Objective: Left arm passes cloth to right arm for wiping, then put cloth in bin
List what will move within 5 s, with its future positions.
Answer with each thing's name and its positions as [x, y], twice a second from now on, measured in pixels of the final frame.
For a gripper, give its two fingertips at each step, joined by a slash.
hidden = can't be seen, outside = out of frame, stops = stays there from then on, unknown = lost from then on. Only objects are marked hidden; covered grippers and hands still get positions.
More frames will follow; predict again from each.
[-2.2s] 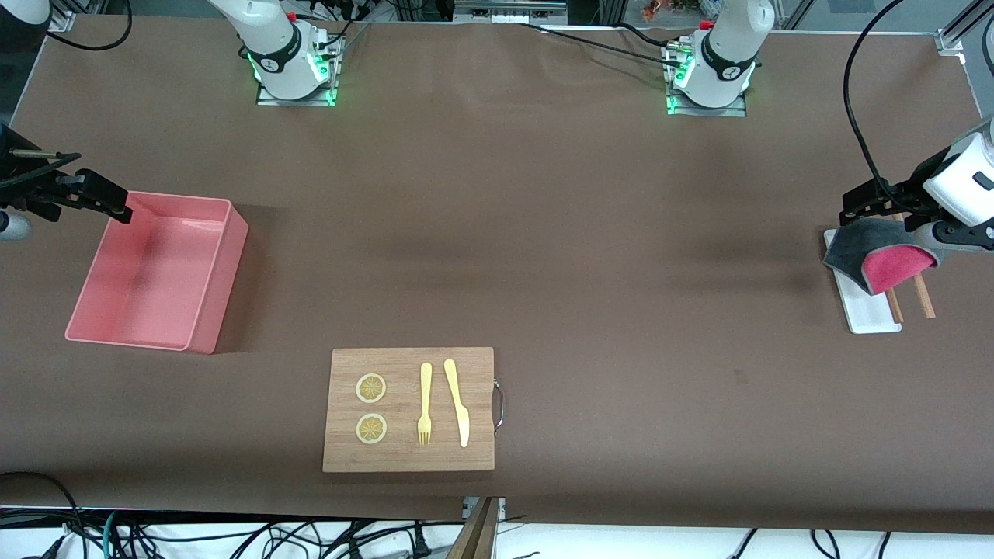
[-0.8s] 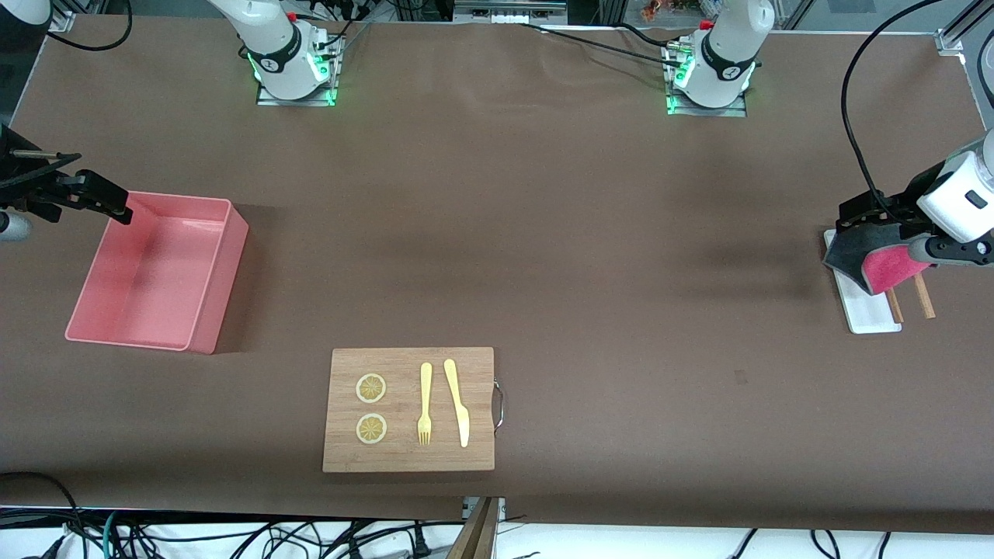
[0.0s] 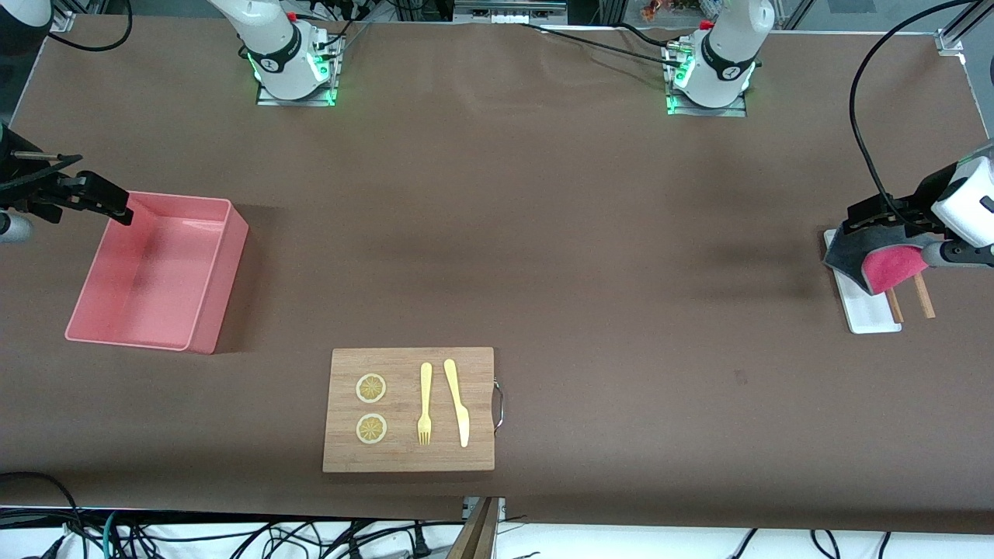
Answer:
grey and pink cloth: [879, 255] [879, 255] [879, 255] [879, 255] [879, 255] [884, 265] [883, 277] [771, 252] [582, 209] [433, 226] [404, 230]
robot's left gripper: [847, 228]/[904, 230] [875, 241]/[924, 239] [911, 244]/[951, 242] [917, 257]/[946, 256] [920, 260]/[929, 260] [937, 260]/[938, 260] [925, 251]/[926, 251] [800, 236]/[802, 236] [607, 191]/[608, 191] [446, 205]/[447, 204] [408, 207]/[409, 206]
robot's right gripper: [62, 217]/[127, 219] [62, 217]/[127, 219] [62, 217]/[127, 220] [62, 218]/[127, 220] [62, 218]/[127, 220] [62, 218]/[127, 220] [62, 218]/[127, 220] [71, 222]/[134, 224] [100, 235]/[159, 236] [161, 239]/[211, 249] [207, 233]/[242, 257]

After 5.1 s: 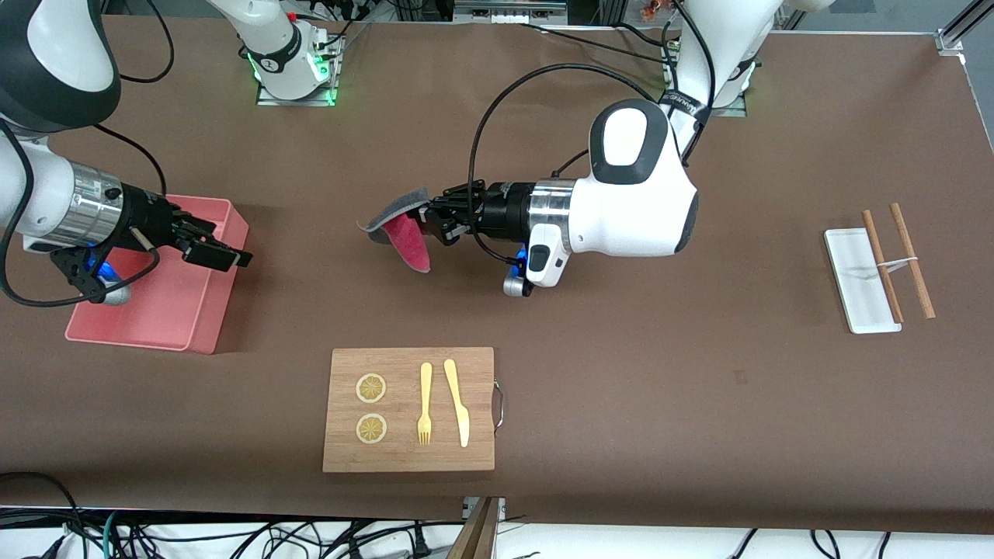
grey and pink cloth: [402, 230] [403, 232] [403, 233] [404, 235] [405, 236] [405, 237] [405, 238] [410, 242] [423, 245] [443, 242] [437, 247]
robot's left gripper: [408, 208]/[409, 207] [409, 212]/[410, 211] [410, 214]/[411, 213] [411, 216]/[412, 215] [413, 218]/[414, 216] [416, 223]/[418, 219] [415, 227]/[421, 218] [476, 253]/[505, 223] [624, 254]/[663, 234] [764, 194]/[818, 195] [778, 154]/[834, 156]
robot's right gripper: [213, 231]/[246, 259] [273, 229]/[294, 270] [338, 220]/[351, 269] [378, 208]/[392, 253] [401, 222]/[405, 236] [403, 228]/[404, 231] [401, 230]/[402, 233] [403, 233]/[404, 236] [414, 241]/[415, 243] [437, 236]/[439, 238] [428, 238]/[430, 240]

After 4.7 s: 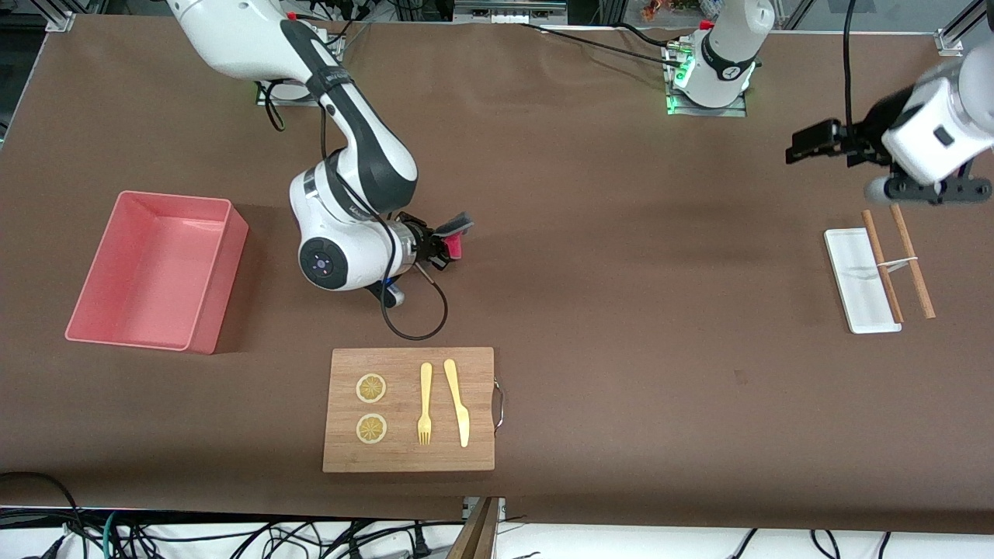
grey and pink cloth: [449, 241] [429, 251] [374, 264] [332, 269] [340, 266] [398, 257] [454, 249] [464, 248] [409, 262] [340, 270] [264, 248]
robot's left gripper: [789, 157]/[845, 159] [777, 173]/[834, 176] [795, 198]/[856, 202] stops
robot's right gripper: [439, 235]/[441, 237] [413, 247]/[415, 249] [349, 265]/[351, 266] [303, 266]/[306, 267] [320, 262]/[323, 263] [387, 256]/[389, 257] [447, 245]/[449, 246] [457, 245]/[459, 247] [386, 262]/[388, 262] [320, 269]/[322, 270] [265, 250]/[267, 250]

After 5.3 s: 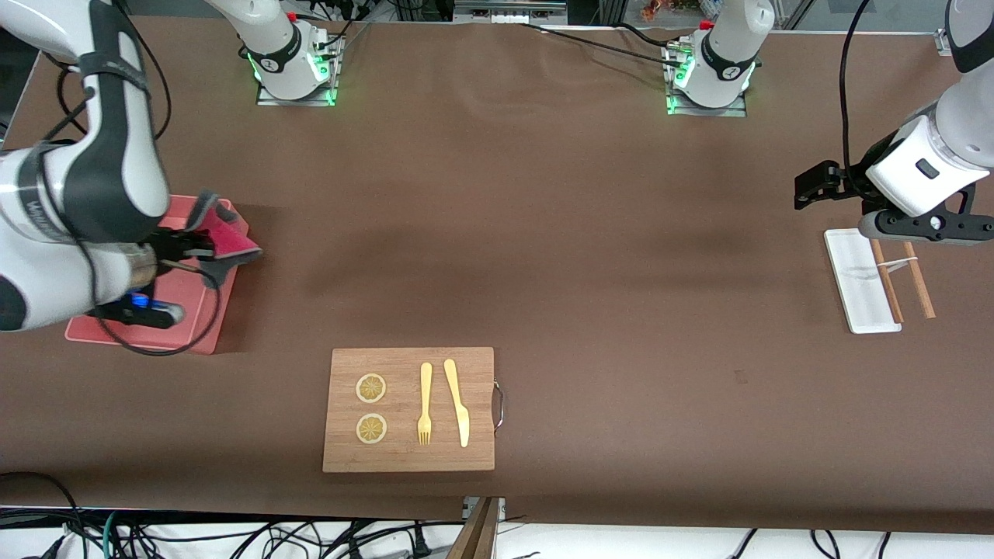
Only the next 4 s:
grey and pink cloth: [221, 236] [126, 233] [142, 265] [170, 283] [178, 282] stops
robot's right gripper: [199, 233]/[202, 234] [106, 227]/[109, 228] [132, 266]/[135, 266] [155, 281]/[157, 281] [153, 288]/[178, 287] [110, 290]/[161, 288] [42, 229]/[106, 225] [35, 205]/[105, 197] [37, 179]/[107, 176]

